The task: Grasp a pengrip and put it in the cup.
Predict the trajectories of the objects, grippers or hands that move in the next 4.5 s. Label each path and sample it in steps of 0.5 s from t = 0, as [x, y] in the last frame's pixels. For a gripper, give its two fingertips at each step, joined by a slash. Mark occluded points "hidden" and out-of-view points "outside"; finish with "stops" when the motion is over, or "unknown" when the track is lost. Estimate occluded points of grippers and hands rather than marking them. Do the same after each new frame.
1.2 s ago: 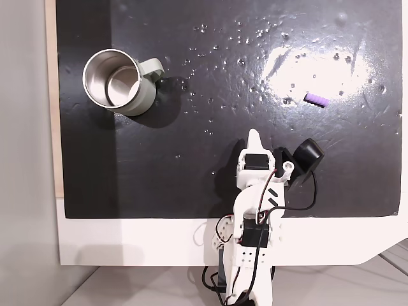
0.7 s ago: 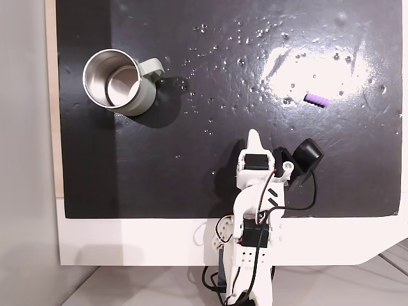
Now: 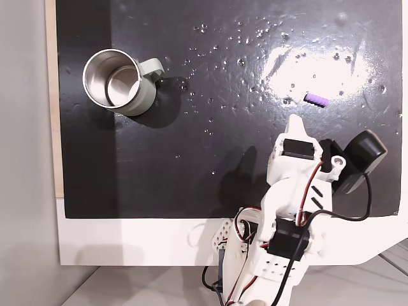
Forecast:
purple pen grip: [317, 100] [317, 100] [317, 100] [316, 102] [315, 105] [314, 109] [314, 110] hidden hidden hidden
gripper: [294, 119]/[295, 116] [326, 101]/[336, 80] [334, 99]/[344, 77] [320, 107]/[327, 87] [317, 111]/[322, 93] [316, 113]/[317, 110] [318, 108]/[318, 105] [254, 95]/[254, 92] [162, 91]/[161, 88] [111, 84]/[109, 82]

